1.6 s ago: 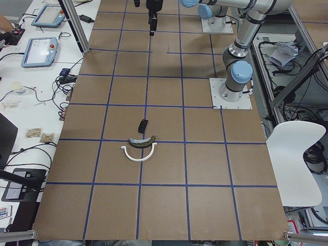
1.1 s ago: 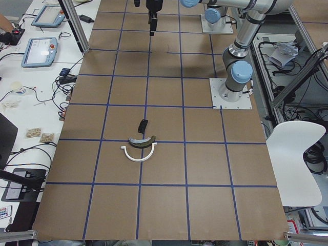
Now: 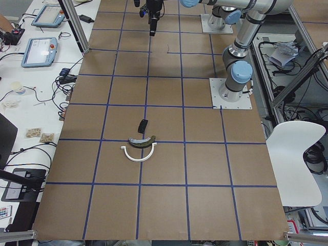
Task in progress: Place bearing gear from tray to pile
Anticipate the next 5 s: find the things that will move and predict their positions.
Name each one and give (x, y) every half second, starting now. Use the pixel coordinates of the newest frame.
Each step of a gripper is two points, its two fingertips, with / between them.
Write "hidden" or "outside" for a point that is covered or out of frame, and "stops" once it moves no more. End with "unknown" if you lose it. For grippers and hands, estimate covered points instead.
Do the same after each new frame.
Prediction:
robot's left gripper: (152, 36)/(151, 25) (152, 36)/(151, 25) (152, 36)/(151, 25) (152, 36)/(151, 25) (152, 36)/(151, 25) (153, 36)/(152, 25) (155, 36)/(154, 25) (152, 35)/(151, 24) (150, 45)/(148, 36) (148, 51)/(147, 42) (150, 54)/(149, 46)
robot's right gripper: (154, 37)/(155, 35) (151, 38)/(152, 35) (148, 9)/(148, 1) outside outside outside outside outside outside stops

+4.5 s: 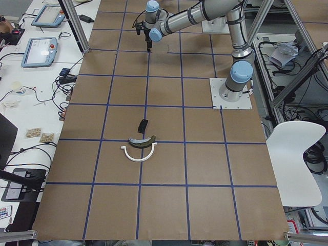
small black bearing gear: (149, 50) (149, 50) (149, 51) (149, 51) (146, 51) (142, 61) (143, 82) (146, 99) (151, 111) (155, 124) (157, 127)
robot's left gripper: (148, 51)/(147, 42) (150, 54)/(149, 46) (150, 54)/(149, 49) (150, 53)/(149, 50) (147, 51)/(147, 49) (141, 62)/(141, 59) (141, 83)/(141, 80) (147, 103)/(147, 100) (153, 120)/(153, 116) (157, 127)/(157, 120) (152, 125)/(153, 114)
robot's right gripper: outside outside outside outside outside outside outside outside (157, 17)/(155, 16) (154, 32)/(153, 31) (156, 34)/(151, 29)

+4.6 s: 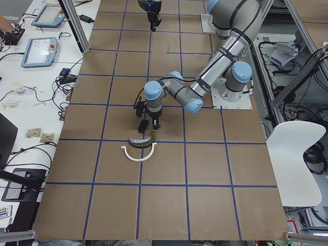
small black bearing gear: hidden hidden hidden hidden hidden hidden hidden hidden (148, 55) (148, 73) (149, 94)
robot's left gripper: (157, 128)/(157, 119) (150, 121)/(150, 110) (142, 96)/(142, 85) (140, 69)/(139, 60) (146, 55)/(145, 47) (149, 57)/(147, 50) (149, 59)/(148, 52) (150, 59)/(148, 55) (148, 58)/(148, 55) (143, 62)/(143, 59) (146, 90)/(147, 87)
robot's right gripper: (154, 33)/(153, 31) (156, 33)/(151, 28) (159, 17)/(153, 10) outside outside outside outside stops

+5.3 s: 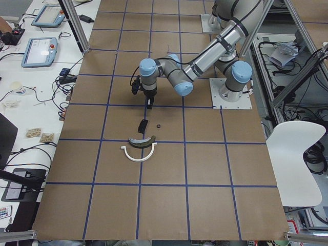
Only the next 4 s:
small black bearing gear: (149, 108) (152, 114) (155, 120) (156, 123) stops
robot's left gripper: (152, 107)/(152, 103) (155, 116)/(155, 112) (156, 120)/(157, 116) (157, 123)/(158, 119) (156, 124)/(157, 115) (153, 102)/(153, 90) (152, 59)/(152, 48) (158, 37)/(158, 27) (151, 37)/(151, 27)

